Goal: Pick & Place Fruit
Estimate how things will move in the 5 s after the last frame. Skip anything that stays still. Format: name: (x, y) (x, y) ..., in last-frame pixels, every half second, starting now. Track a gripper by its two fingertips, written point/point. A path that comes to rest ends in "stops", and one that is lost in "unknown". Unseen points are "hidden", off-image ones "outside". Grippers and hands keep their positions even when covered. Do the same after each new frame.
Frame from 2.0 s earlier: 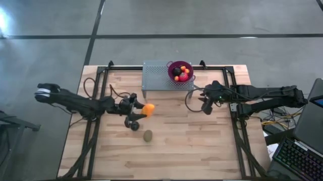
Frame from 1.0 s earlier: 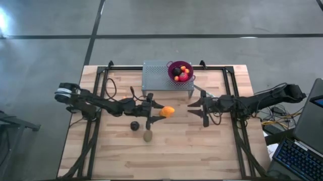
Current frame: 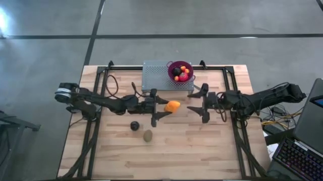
orange mango: (172, 107) (175, 103) (174, 106) (174, 104) (175, 106) (176, 106) (176, 105) (176, 105) (176, 104) (176, 104) (177, 101)
robot's left gripper: (172, 103)/(172, 112) (174, 99)/(175, 109) (176, 101)/(177, 110) (176, 99)/(177, 108) (177, 103)/(178, 112) (177, 102)/(178, 111) (177, 102)/(178, 111) (177, 102)/(178, 111) (177, 102)/(178, 111) (175, 101)/(176, 114) (158, 96)/(161, 107)
robot's right gripper: (187, 107)/(187, 96) (184, 105)/(184, 94) (176, 108)/(176, 95) (175, 111)/(175, 97) (173, 110)/(173, 96) (172, 110)/(173, 97) (172, 108)/(172, 99) stops

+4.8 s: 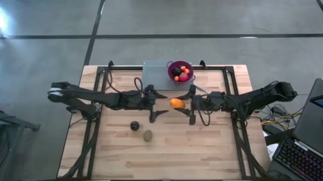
orange mango: (178, 104) (177, 97) (183, 72) (180, 63) (181, 65) (182, 66) (183, 67) stops
robot's left gripper: (167, 98)/(168, 110) (153, 98)/(158, 109) (153, 101)/(158, 110) stops
robot's right gripper: (174, 108)/(174, 99) (174, 101)/(175, 93) (178, 77)/(181, 69) (176, 67)/(181, 61) (176, 69)/(180, 63) (177, 72)/(182, 66) (178, 71)/(183, 65) (179, 69)/(184, 64) (179, 70)/(184, 64) (179, 70)/(185, 63) (178, 67)/(185, 59)

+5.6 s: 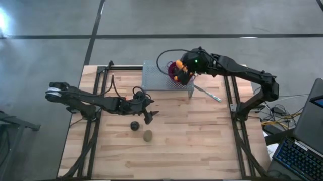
robot's left gripper: (154, 102)/(158, 111) (153, 102)/(158, 112) (153, 102)/(158, 112) (154, 106)/(158, 116) (154, 106)/(157, 116) (154, 106)/(158, 116) (155, 104)/(159, 114) (155, 104)/(160, 114) (155, 107)/(159, 117) (153, 117)/(156, 128) (151, 119)/(155, 130)
robot's right gripper: (177, 70)/(182, 62) (178, 93)/(180, 85) (184, 122)/(184, 115) (192, 130)/(193, 125) (193, 121)/(194, 117) (192, 120)/(194, 115) (192, 121)/(194, 115) (192, 120)/(194, 115) (192, 119)/(193, 115) (194, 114)/(195, 111) (196, 112)/(197, 110)

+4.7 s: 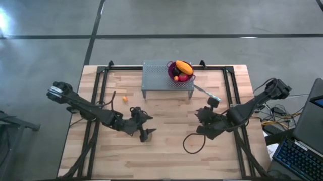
robot's left gripper: (152, 118)/(156, 129) (151, 121)/(155, 132) (154, 123)/(157, 134) (152, 124)/(155, 134) (147, 128)/(154, 136) (146, 132)/(153, 140) (144, 133)/(151, 141) stops

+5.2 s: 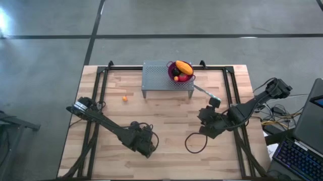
brown kiwi: hidden hidden hidden (162, 137) (173, 135) (163, 125) (156, 124) stops
robot's left gripper: (145, 134)/(150, 140) (145, 133)/(150, 140) (153, 135)/(158, 142) (162, 133)/(166, 141) (173, 131)/(175, 140) (161, 120)/(165, 128) (156, 119)/(158, 128) (156, 121)/(156, 131) (158, 121)/(158, 131) stops
robot's right gripper: (198, 115)/(199, 111) (198, 116)/(200, 110) (197, 116)/(199, 110) (195, 114)/(197, 107) (196, 114)/(198, 106) (196, 116)/(198, 108) (186, 119)/(189, 112) (180, 122)/(182, 115) (175, 130)/(175, 120) (174, 130)/(175, 118) (174, 129)/(175, 116)

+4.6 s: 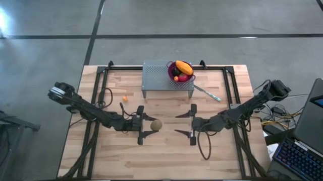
brown kiwi: (156, 125) (156, 125) (159, 119) (163, 117) (167, 116) (171, 115) (171, 115) (171, 114) (170, 113) stops
robot's left gripper: (159, 120)/(159, 130) (159, 120)/(159, 130) (161, 114)/(162, 124) (169, 113)/(170, 123) (172, 109)/(174, 119) (172, 108)/(174, 118) (172, 108)/(174, 118) (172, 108)/(174, 118) (169, 103)/(174, 116) (162, 102)/(167, 115) (161, 103)/(167, 116)
robot's right gripper: (174, 129)/(175, 118) (174, 129)/(175, 115) (170, 125)/(171, 112) (169, 124)/(171, 110) (169, 122)/(170, 110) (169, 119)/(170, 109) stops

